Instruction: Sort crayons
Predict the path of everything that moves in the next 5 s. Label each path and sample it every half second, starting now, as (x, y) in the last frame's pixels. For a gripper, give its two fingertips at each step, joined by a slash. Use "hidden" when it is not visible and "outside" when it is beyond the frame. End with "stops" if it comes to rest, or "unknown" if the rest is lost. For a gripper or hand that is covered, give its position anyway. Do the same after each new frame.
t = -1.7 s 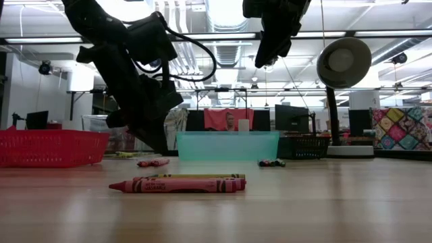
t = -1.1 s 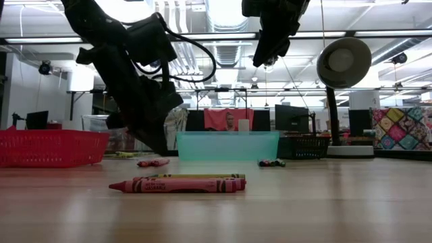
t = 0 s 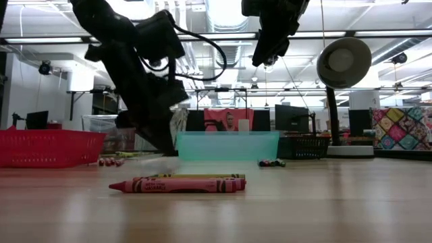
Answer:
red crayon: (119, 162) (122, 162) (125, 162) (124, 162) (123, 162) (133, 159) (134, 124) (85, 119) (24, 124) hidden hidden
robot's left gripper: (171, 154)/(171, 154) (142, 151)/(142, 151) (131, 151)/(136, 152) (124, 156)/(130, 158) (125, 162)/(131, 165) (134, 162)/(134, 162) (139, 126)/(139, 126) (68, 103)/(68, 103) (32, 129)/(32, 129) (35, 135)/(32, 138) (74, 116)/(72, 118)
robot's right gripper: (255, 62)/(255, 65) (252, 61)/(252, 63) (252, 60)/(251, 63) (251, 60)/(251, 63) (251, 60)/(251, 62) (251, 60)/(251, 63) (251, 60)/(251, 63) (251, 61)/(251, 63) (253, 64)/(252, 66) (255, 68)/(254, 71) (248, 70)/(248, 72)

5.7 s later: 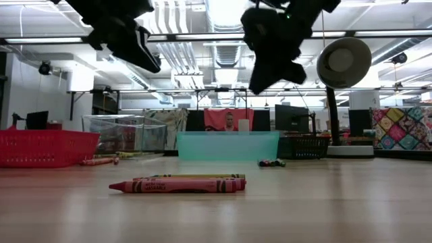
green crayon: (281, 163) (281, 163) (281, 163) (281, 163) (281, 163) (281, 163) (281, 163) (286, 163) (290, 162) (292, 162) (285, 138)
green crayon: (271, 163) (271, 163) (271, 163) (271, 163) (271, 163) (271, 163) (271, 163) (271, 163) (271, 163) (271, 163) (260, 163)
pink crayon: (266, 163) (266, 163) (266, 163) (266, 163) (266, 163) (266, 163) (266, 163) (266, 163) (266, 163) (266, 163) (247, 163)
blue crayon: (261, 163) (261, 163) (261, 163) (261, 163) (261, 163) (261, 163) (261, 163) (261, 163) (261, 163) (261, 163) (235, 164)
robot's left gripper: (158, 71)/(157, 71) (162, 76)/(162, 77) (170, 80)/(170, 81) (171, 85)/(171, 87) (171, 85)/(171, 87) (171, 85)/(171, 87) (171, 85)/(171, 87) (171, 85)/(171, 87) (171, 85)/(171, 87) (172, 85)/(172, 86) (180, 79)/(180, 79)
robot's right gripper: (251, 90)/(254, 93) (280, 123)/(285, 126) (287, 147)/(292, 147) (278, 148)/(284, 148) (278, 150)/(289, 150) (279, 155)/(290, 155) (280, 156)/(291, 156) (283, 163)/(294, 162) (290, 164)/(300, 163) (302, 170)/(305, 169) (310, 152)/(311, 152)

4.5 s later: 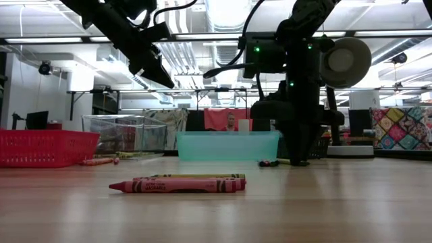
green crayon: (292, 162) (285, 138) (265, 111) (258, 107) (257, 107) (257, 107) (257, 107) (220, 78) (205, 27) (204, 22) (201, 24)
blue crayon: (276, 163) (271, 163) stops
green crayon: (271, 163) (260, 163) (252, 163) stops
pink crayon: (266, 163) (247, 163) (231, 163) stops
blue crayon: (261, 163) (235, 164) (211, 164) (194, 165) (193, 165) (201, 165) (225, 164) stops
robot's left gripper: (172, 85)/(172, 86) (180, 79)/(180, 79) (162, 93)/(159, 92) (157, 146)/(156, 146) (170, 158)/(170, 158) (194, 159)/(194, 159) (198, 142)/(198, 142) (186, 56)/(186, 56) (175, 14)/(175, 14) (198, 12)/(194, 6) (207, 12)/(202, 5)
robot's right gripper: (302, 170)/(305, 169) (310, 152)/(311, 152) (270, 115)/(270, 115) (264, 112)/(264, 112) (264, 112)/(264, 112) (264, 112)/(264, 112) (264, 112)/(264, 112) (225, 86)/(225, 86) (206, 38)/(206, 38) (202, 27)/(202, 27) (202, 30)/(202, 30)

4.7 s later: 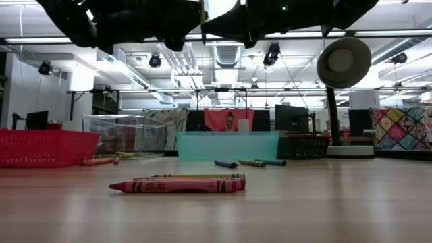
green crayon: (203, 20) (200, 26) (197, 33) (166, 75) (132, 105) (128, 126) hidden hidden hidden hidden hidden
robot's left gripper: (206, 14)/(201, 6) (206, 11)/(203, 8) (204, 11)/(203, 11) (165, 74)/(166, 74) (132, 108)/(132, 108) (130, 126)/(130, 127) (132, 120)/(133, 122) (154, 83)/(155, 83) (159, 55)/(160, 54) (156, 50)/(156, 48) (156, 50)/(157, 49)
robot's right gripper: (202, 29)/(202, 30) (202, 31)/(202, 31) (203, 31)/(205, 33) (211, 40)/(214, 42) (213, 44)/(215, 46) (213, 45)/(215, 46) (213, 45)/(215, 47) (219, 57)/(222, 60) (216, 51)/(219, 55) (225, 72)/(229, 75) (257, 128)/(262, 129)

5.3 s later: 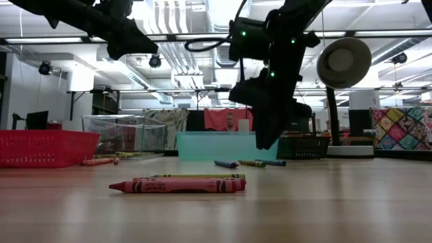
blue crayon: (271, 163) (271, 161) (271, 160) (247, 127) (225, 100) (255, 113) hidden hidden hidden hidden hidden
robot's left gripper: (156, 51)/(157, 49) (156, 51)/(157, 49) (156, 51)/(157, 49) (156, 51)/(157, 49) (156, 50)/(157, 49) (156, 50)/(157, 49) (156, 50)/(157, 49) (156, 51)/(157, 49) (156, 51)/(157, 49) (159, 43)/(159, 40) (162, 72)/(162, 70)
robot's right gripper: (261, 147)/(265, 147) (265, 165)/(270, 164) (267, 164)/(267, 164) (237, 120)/(237, 120) (218, 98)/(218, 98) (268, 113)/(269, 113) (295, 128)/(295, 127) (294, 136)/(296, 135) (292, 135)/(296, 133) (276, 108)/(279, 107) (264, 86)/(267, 86)

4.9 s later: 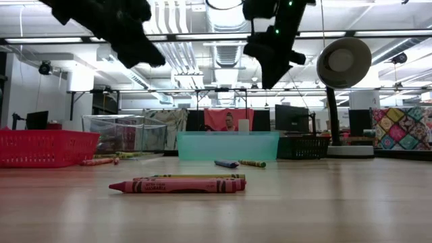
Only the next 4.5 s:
robot's left gripper: (164, 63)/(163, 61) (139, 123)/(137, 123) (121, 146)/(116, 147) (120, 153)/(112, 155) (121, 155)/(113, 158) (118, 153)/(110, 155) (120, 150)/(112, 152) (125, 150)/(116, 152) (118, 152)/(108, 154) (121, 154)/(111, 157)
robot's right gripper: (265, 89)/(269, 89) (262, 84)/(265, 84) stops

